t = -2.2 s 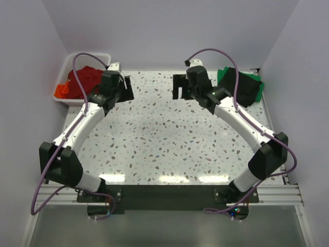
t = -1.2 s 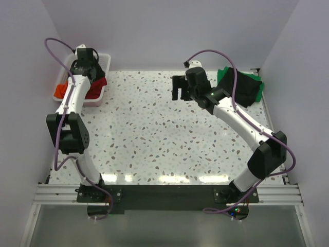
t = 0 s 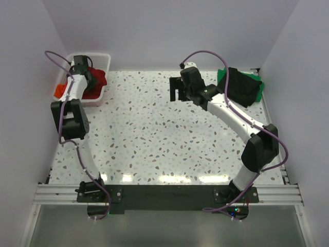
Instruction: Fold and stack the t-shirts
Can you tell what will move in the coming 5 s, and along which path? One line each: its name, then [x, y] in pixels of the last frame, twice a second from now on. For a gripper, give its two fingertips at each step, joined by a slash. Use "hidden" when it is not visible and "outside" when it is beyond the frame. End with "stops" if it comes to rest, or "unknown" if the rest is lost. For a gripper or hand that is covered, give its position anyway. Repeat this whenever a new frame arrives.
dark red t-shirt: [87, 84] [92, 81] [129, 83] [161, 104] [168, 121] [167, 133] stops
robot's left gripper: [93, 86]/[93, 86] [99, 65]/[99, 65] [145, 48]/[145, 48] [181, 61]/[182, 61] [161, 67]/[179, 75] [139, 95]/[154, 94] [137, 106]/[151, 103] [136, 117]/[149, 112] [134, 120]/[146, 116] [133, 121]/[136, 120] [133, 121]/[133, 121]
robot's right gripper: [172, 95]/[188, 94] [177, 93]/[194, 93] [201, 86]/[218, 91] [210, 90]/[227, 98] [214, 90]/[232, 98] [195, 108]/[210, 110] [176, 129]/[188, 126] [173, 134]/[184, 132] [176, 136]/[182, 135] [185, 129]/[185, 129] [176, 130]/[189, 128]

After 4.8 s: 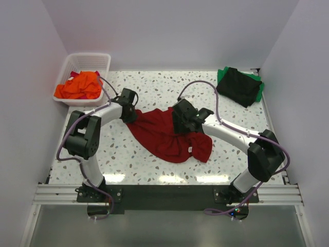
dark red t-shirt: [167, 134] [166, 134] [161, 135] [162, 133] [163, 132] [162, 135] [162, 138] stops
robot's left gripper: [133, 121]/[133, 121] [130, 123]/[130, 123] [120, 128]/[121, 128] [114, 133]/[114, 133] [104, 140]/[104, 139] [94, 146]/[101, 138] [102, 140]/[113, 131] [123, 119]/[130, 115] [132, 120]/[138, 116] [131, 123]/[138, 119] [134, 119]/[137, 118]
robot's right gripper: [178, 130]/[190, 128] [182, 130]/[182, 130] [201, 123]/[201, 123] [221, 117]/[221, 117] [231, 120]/[231, 120] [234, 118]/[234, 118] [232, 125]/[235, 126] [228, 121]/[241, 128] [226, 121]/[239, 127] stops

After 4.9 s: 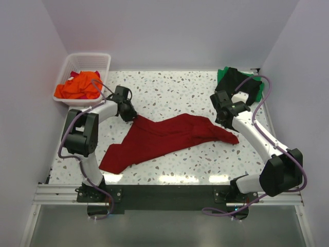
dark red t-shirt: [161, 139] [161, 139] [152, 133] [146, 128] [146, 129] [146, 129] [146, 129] [146, 129] [148, 123] [151, 109] [169, 96]
robot's left gripper: [134, 119]/[137, 117] [134, 119]/[134, 119] [123, 98]/[123, 98] [117, 97]/[117, 97] [118, 105]/[118, 105] [118, 106]/[118, 106] [118, 106]/[118, 106] [117, 106]/[117, 106] [110, 90]/[110, 90] [93, 56]/[93, 56] [90, 41]/[90, 41]
robot's right gripper: [225, 122]/[238, 127] [225, 122]/[237, 127] [212, 124]/[224, 128] [190, 116]/[201, 118] [178, 112]/[188, 112] [176, 117]/[185, 117] [180, 123]/[183, 122] [185, 120]/[185, 120] [203, 99]/[203, 99] [232, 72]/[232, 72] [262, 53]/[262, 53]

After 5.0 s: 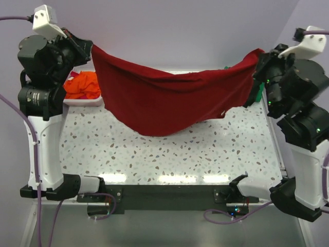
dark red t-shirt: [170, 96] [185, 99] [166, 101] [172, 81] [198, 74] [183, 120] [158, 150] [161, 127] stops
robot's left gripper: [90, 41]/[90, 41] [69, 39]/[69, 39] [80, 35]/[80, 35] [79, 22]/[79, 22] [48, 27]/[48, 27] [37, 27]/[37, 27] [98, 69]/[98, 69] [114, 80]/[114, 80] [111, 77]/[125, 71] [114, 83]/[130, 78] [109, 122]/[125, 117]
robot's right gripper: [262, 53]/[262, 53] [287, 39]/[287, 39] [259, 24]/[259, 24] [257, 11]/[257, 11] outside outside [218, 59]/[218, 59] [204, 65]/[204, 65] [192, 59]/[208, 60] [197, 83]/[213, 84] [191, 127]/[207, 127]

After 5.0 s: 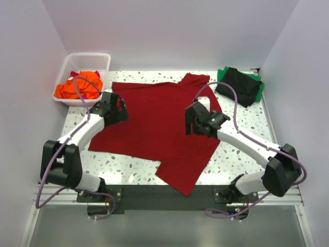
robot's left gripper: [109, 123]/[125, 117] [110, 130]/[126, 124] [101, 143]/[114, 134] [95, 151]/[102, 144] [92, 152]/[97, 146] [92, 151]/[95, 147] [93, 148]/[93, 148] [90, 137]/[90, 137] [90, 133]/[90, 133] stops
robot's right gripper: [190, 130]/[207, 129] [185, 145]/[201, 145] [183, 154]/[199, 153] [181, 160]/[197, 158] [182, 163]/[198, 158] [182, 159]/[198, 154] [186, 164]/[202, 159] [187, 176]/[203, 169] [185, 189]/[198, 181] [178, 187]/[189, 180] [180, 187]/[190, 181]

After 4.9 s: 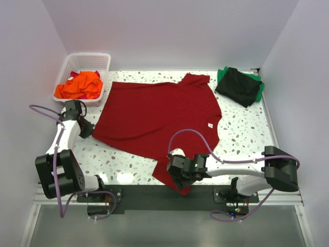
dark red t-shirt: [162, 124] [163, 124] [163, 124] [163, 125] [163, 126] [162, 125] [161, 119] [160, 115] stops
robot's left gripper: [91, 134]/[91, 134] [91, 135]/[91, 135] [92, 135]/[92, 135] [89, 133]/[89, 133] [88, 138]/[88, 138] [89, 143]/[89, 143] [88, 134]/[88, 134] [98, 120]/[98, 120] [99, 117]/[99, 117] [102, 112]/[102, 112] [103, 113]/[109, 108]
robot's right gripper: [179, 187]/[189, 180] [182, 188]/[190, 183] [186, 185]/[186, 185] [193, 178]/[193, 178] [200, 178]/[200, 178] [201, 169]/[201, 169] [201, 149]/[201, 149] [205, 131]/[205, 131] [206, 123]/[206, 123] [207, 123]/[207, 123] [202, 123]/[212, 122]

